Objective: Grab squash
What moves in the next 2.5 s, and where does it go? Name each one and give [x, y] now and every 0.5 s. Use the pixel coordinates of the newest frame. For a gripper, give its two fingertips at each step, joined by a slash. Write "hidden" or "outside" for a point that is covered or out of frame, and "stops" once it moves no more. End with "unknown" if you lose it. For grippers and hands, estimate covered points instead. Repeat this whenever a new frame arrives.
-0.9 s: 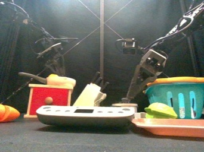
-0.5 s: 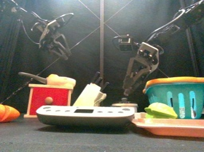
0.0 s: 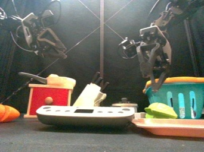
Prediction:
left gripper: [66, 56]/[65, 58] [63, 55]/[61, 57] [62, 57]/[59, 60] [60, 60]/[57, 62] [59, 61]/[56, 63] [59, 61]/[56, 64]
right gripper: [154, 92]/[156, 91] [161, 86]/[176, 92] [160, 100]/[172, 102] [158, 115]/[169, 111] [157, 120]/[166, 115] [157, 119]/[164, 115]

